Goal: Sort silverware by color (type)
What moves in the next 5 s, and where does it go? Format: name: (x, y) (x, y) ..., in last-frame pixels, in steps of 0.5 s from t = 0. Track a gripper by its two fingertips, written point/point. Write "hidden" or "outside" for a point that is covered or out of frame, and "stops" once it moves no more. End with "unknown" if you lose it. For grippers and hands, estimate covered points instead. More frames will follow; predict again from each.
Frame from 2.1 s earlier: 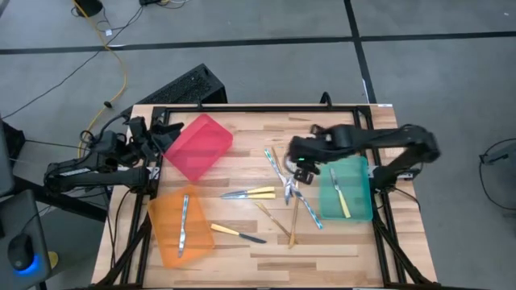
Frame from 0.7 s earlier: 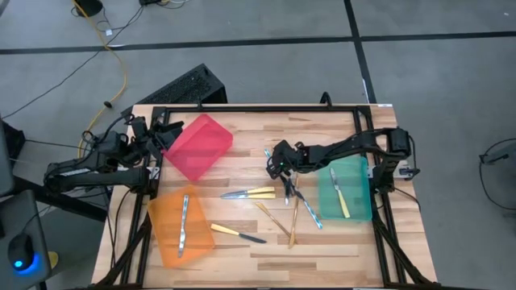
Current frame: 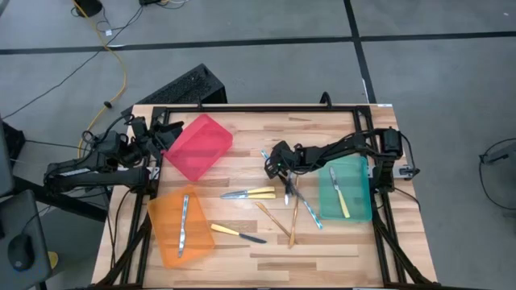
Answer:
silver knife: (289, 178) (290, 176) (290, 176) (290, 176) (290, 176) (290, 176) (290, 176) (290, 175) (293, 170) stops
robot's right gripper: (274, 162)/(277, 160) (273, 163)/(273, 163) (269, 156)/(269, 156) (275, 170)/(279, 166) (272, 175)/(277, 168) (273, 174)/(277, 166) (278, 170)/(282, 163) (278, 171)/(283, 164) (282, 167)/(282, 167) (279, 163)/(280, 161) (273, 167)/(278, 158)

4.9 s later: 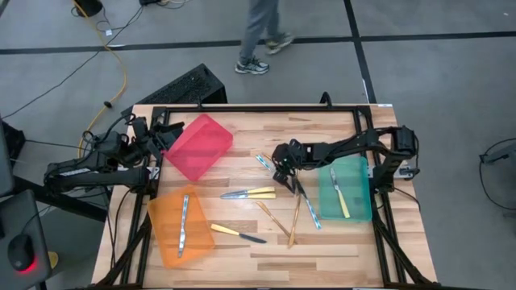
wooden chopstick: (279, 170) (279, 170) (278, 169) (277, 168) (277, 168) (277, 168) (277, 168) (277, 168) (277, 168) (276, 164) (265, 157)
robot's right gripper: (274, 167)/(278, 160) (272, 167)/(275, 161) (274, 165)/(274, 164) (269, 152)/(269, 152) (267, 152)/(269, 149) (268, 158)/(274, 149) (264, 165)/(269, 156) (266, 165)/(271, 158) (271, 163)/(271, 162) (267, 156)/(268, 155) (255, 148)/(256, 147)

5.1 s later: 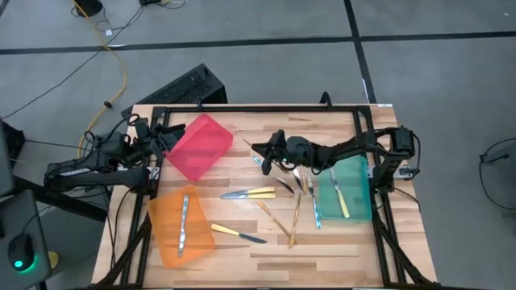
wooden chopstick: (261, 156) (251, 143) (241, 134) (217, 134) (214, 138) (216, 142) (215, 143) (208, 143) (206, 144) stops
robot's right gripper: (251, 148)/(252, 147) (239, 135)/(240, 134) (227, 122)/(227, 122) (199, 124)/(199, 123) (194, 136)/(194, 136) (200, 140)/(201, 139) (204, 144)/(205, 142) (203, 145)/(205, 138) (214, 137)/(216, 130) (261, 130)/(264, 122) (299, 147)/(301, 138)

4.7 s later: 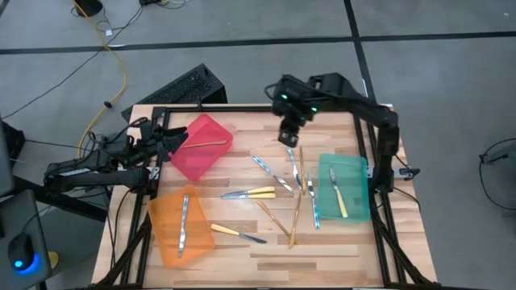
yellow-handled knife: (248, 192) (248, 192) (248, 192) (248, 192) (248, 191) (250, 188) (252, 184) (251, 183) (249, 177) (245, 169) (246, 161)
robot's left gripper: (187, 129)/(189, 134) (187, 130)/(189, 136) (187, 130)/(189, 135) (186, 128)/(188, 133) (186, 128)/(188, 133) (186, 127)/(188, 132) (185, 126)/(187, 131) (185, 126)/(187, 131) (185, 126)/(187, 131) (186, 127)/(186, 133) (169, 130)/(167, 140)
robot's right gripper: (280, 133)/(283, 126) (305, 162)/(309, 153) (266, 202)/(268, 193) (257, 188)/(258, 180) (256, 192)/(256, 185) (263, 191)/(264, 184) (264, 188)/(265, 184) (261, 187)/(262, 183) (259, 183)/(260, 179) (256, 173)/(257, 170) (258, 169)/(259, 166)

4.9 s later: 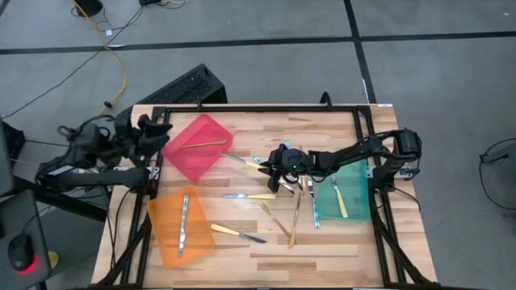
yellow-handled knife: (247, 163) (244, 155) (242, 148) (241, 142) (241, 137) (247, 134) (275, 134) (302, 134) (320, 140) (325, 153) (329, 165)
robot's left gripper: (172, 127)/(170, 137) (147, 134)/(143, 144) (147, 138)/(145, 149) (144, 136)/(143, 148) (145, 136)/(144, 148) (145, 134)/(145, 145) (151, 130)/(153, 137) (150, 126)/(154, 130) (148, 123)/(151, 126) stops
robot's right gripper: (258, 170)/(259, 166) (256, 162)/(257, 159) (251, 153)/(253, 150) (250, 150)/(252, 147) (251, 147)/(253, 144) (253, 141)/(255, 138) (279, 131)/(282, 129) (313, 137)/(317, 135) (323, 149)/(327, 148) (326, 164)/(330, 163) (332, 176)/(336, 175)

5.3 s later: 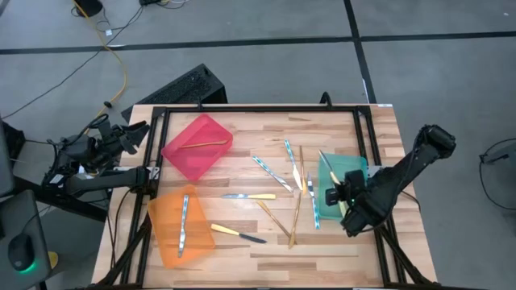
yellow-handled knife: (332, 173) (336, 176) (342, 188) (346, 195) stops
robot's right gripper: (335, 182)/(340, 181) (342, 186)/(347, 185) (349, 198)/(354, 196) (350, 202)/(355, 200) (348, 204)/(354, 202) (346, 203)/(354, 201) (328, 193)/(337, 187) (290, 182)/(297, 173) (259, 190)/(263, 180) (263, 177)/(269, 168) (255, 174)/(259, 166)

